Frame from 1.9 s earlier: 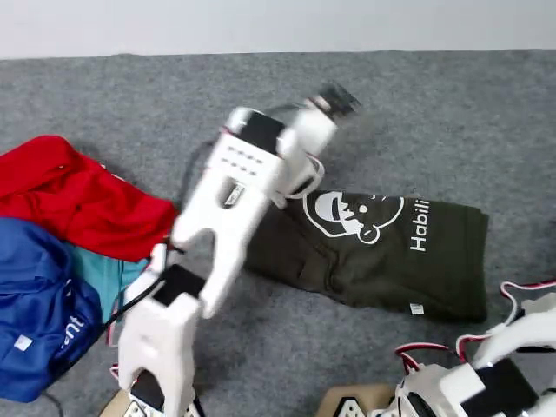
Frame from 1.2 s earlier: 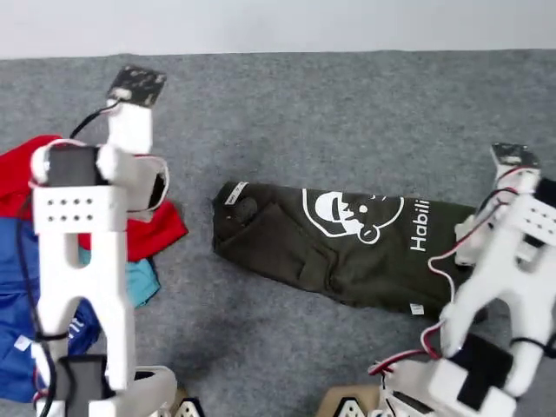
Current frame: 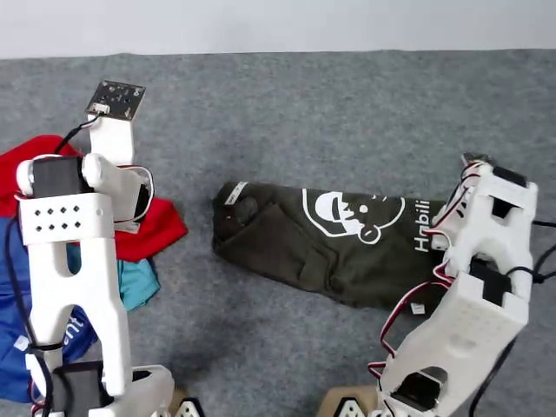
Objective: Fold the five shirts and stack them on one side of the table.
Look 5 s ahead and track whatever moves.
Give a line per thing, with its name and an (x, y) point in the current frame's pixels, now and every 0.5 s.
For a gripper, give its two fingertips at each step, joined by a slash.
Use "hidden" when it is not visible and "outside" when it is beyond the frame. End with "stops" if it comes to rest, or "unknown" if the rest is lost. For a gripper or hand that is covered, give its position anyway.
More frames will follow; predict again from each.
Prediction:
dark olive printed shirt: (361, 246) (369, 247) (396, 252) (371, 245) (353, 243) (336, 239) (326, 238) (324, 236) stops
left gripper: (118, 225)/(132, 227) (120, 230)/(134, 232) (120, 230)/(134, 232) (120, 230)/(134, 232) (120, 230)/(134, 232) (120, 230)/(134, 232) (120, 231)/(134, 232) (123, 233)/(137, 235) stops
right gripper: (453, 259)/(462, 243) (467, 259)/(470, 252) (503, 266)/(506, 259) (447, 228)/(451, 221) (378, 211)/(381, 204) (321, 205)/(326, 199) (295, 218)/(301, 211) (310, 205)/(318, 195) (325, 192)/(335, 180) (324, 231)/(333, 221) (297, 256)/(304, 247)

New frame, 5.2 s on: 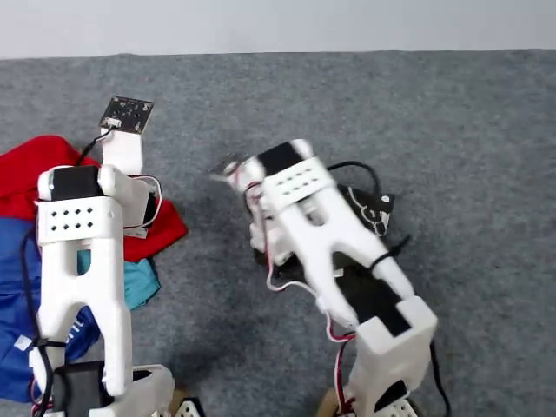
left gripper: (126, 231)/(140, 233) (126, 231)/(140, 233) (128, 235)/(142, 237) (129, 237)/(142, 238) (132, 235)/(146, 237) (135, 234)/(149, 236) (136, 234)/(150, 236) (118, 231)/(132, 233) (88, 227)/(102, 228) (82, 228)/(96, 228) (83, 229)/(97, 229)
right gripper: (280, 258)/(287, 249) (334, 247)/(342, 238) (364, 236)/(371, 227) (368, 252)/(375, 244) (360, 266)/(367, 258) (355, 278)/(363, 270) (343, 259)/(351, 252) (310, 247)/(318, 239) (267, 254)/(274, 245) (264, 245)/(271, 237) (271, 233)/(278, 225)

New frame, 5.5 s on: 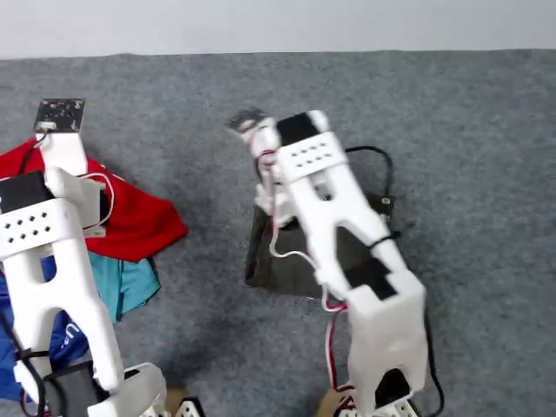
dark olive printed shirt: (319, 240) (319, 240) (319, 240) (320, 240) (321, 240) (321, 240) (321, 240) (321, 240) (360, 220) (383, 184) (384, 183)
left gripper: (83, 230)/(97, 230) (92, 233)/(106, 234) (101, 234)/(115, 235) (101, 234)/(115, 235) (101, 234)/(115, 235) (101, 235)/(115, 236) stops
right gripper: (278, 221)/(286, 213) (322, 224)/(331, 218) (356, 231)/(367, 226) (359, 232)/(372, 227) (369, 228)/(387, 224) (370, 230)/(386, 227) (368, 234)/(380, 231) (365, 237)/(374, 235) (397, 200)/(404, 197) (412, 160)/(422, 156) (414, 142)/(434, 143)

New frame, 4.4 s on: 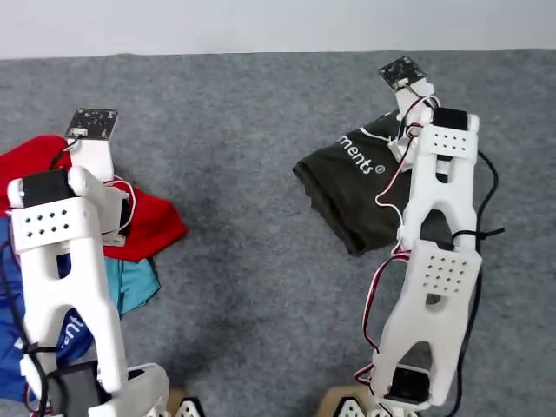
dark olive printed shirt: (382, 184) (384, 183) (384, 183) (384, 183) (384, 183) (386, 184) (392, 185) (445, 204) (510, 229) (530, 240) (530, 240)
right gripper: (412, 163)/(419, 159) (415, 144)/(433, 143) (415, 136)/(437, 146) (406, 150)/(427, 164) (391, 165)/(410, 179) (388, 170)/(402, 182) (400, 173)/(407, 180) (461, 195)/(467, 201) (533, 232)/(538, 238) outside outside

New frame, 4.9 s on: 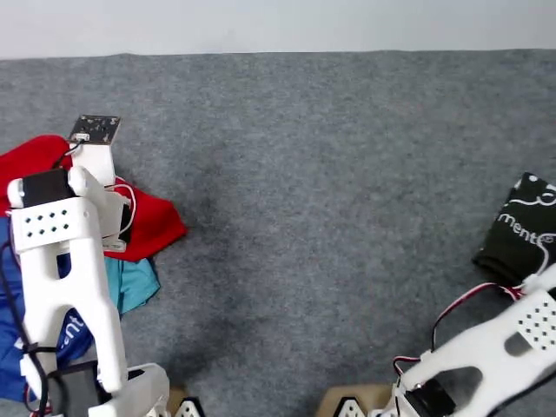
royal blue printed shirt: (40, 308) (40, 308) (40, 308) (40, 308) (40, 308) (40, 308) (40, 307) (41, 306) (44, 298) (49, 280) (135, 204)
left gripper: (105, 243)/(119, 244) (105, 243)/(119, 244) (105, 243)/(119, 244) (105, 243)/(119, 244) (103, 240)/(118, 241) (102, 238)/(117, 239) (86, 244)/(104, 243) (50, 264)/(73, 257) (31, 255)/(52, 247) (40, 202)/(47, 202) (121, 54)/(129, 56)
right gripper: outside outside outside outside outside outside outside outside (515, 295)/(524, 275) (495, 316)/(504, 293) (476, 332)/(484, 308)

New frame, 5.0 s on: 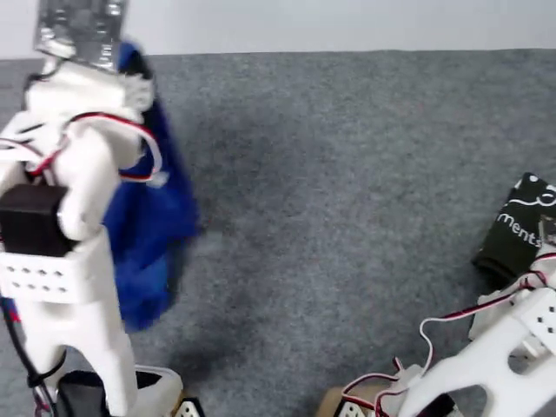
royal blue printed shirt: (135, 204) (285, 156) (268, 175) (258, 183) (254, 184) (251, 185) (251, 185) (255, 179) (279, 176) (294, 177) (294, 177)
left gripper: (121, 54)/(129, 56) (233, 21)/(241, 24) (189, 136)/(197, 140) (153, 190)/(165, 196) (129, 198)/(146, 206) (111, 202)/(126, 210) (110, 202)/(125, 210) (109, 184)/(125, 191) (142, 180)/(159, 188) (205, 201)/(224, 210) (238, 214)/(264, 221)
right gripper: (476, 332)/(484, 308) (469, 336)/(477, 312) (408, 292)/(423, 272) (353, 251)/(369, 230) (300, 217)/(315, 194) (262, 204)/(275, 184) (267, 192)/(275, 182) (302, 149)/(308, 142) (349, 127)/(355, 121) (363, 132)/(369, 126) (363, 132)/(369, 126)

